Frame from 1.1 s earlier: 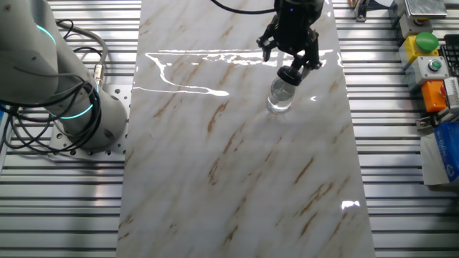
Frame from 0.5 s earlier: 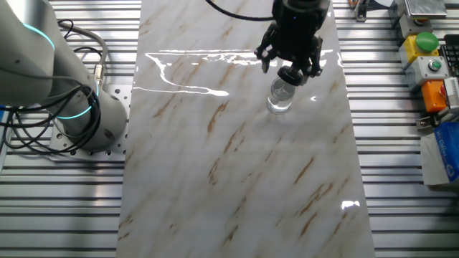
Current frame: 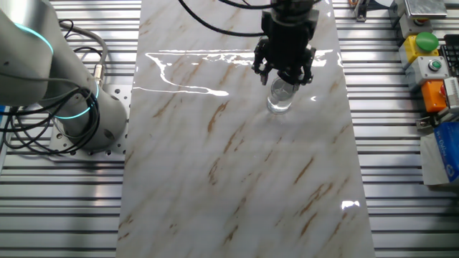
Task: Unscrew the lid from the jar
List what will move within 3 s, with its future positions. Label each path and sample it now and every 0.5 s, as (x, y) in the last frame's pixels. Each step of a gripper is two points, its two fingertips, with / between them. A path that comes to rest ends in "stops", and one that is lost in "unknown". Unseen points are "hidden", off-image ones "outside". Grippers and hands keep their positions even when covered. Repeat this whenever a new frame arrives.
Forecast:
gripper: (268, 83)/(295, 90) (269, 81)/(293, 91) (271, 84)/(293, 97) (296, 115)/(318, 130) (302, 126)/(327, 137) (302, 127)/(327, 137) (318, 143)/(343, 157)

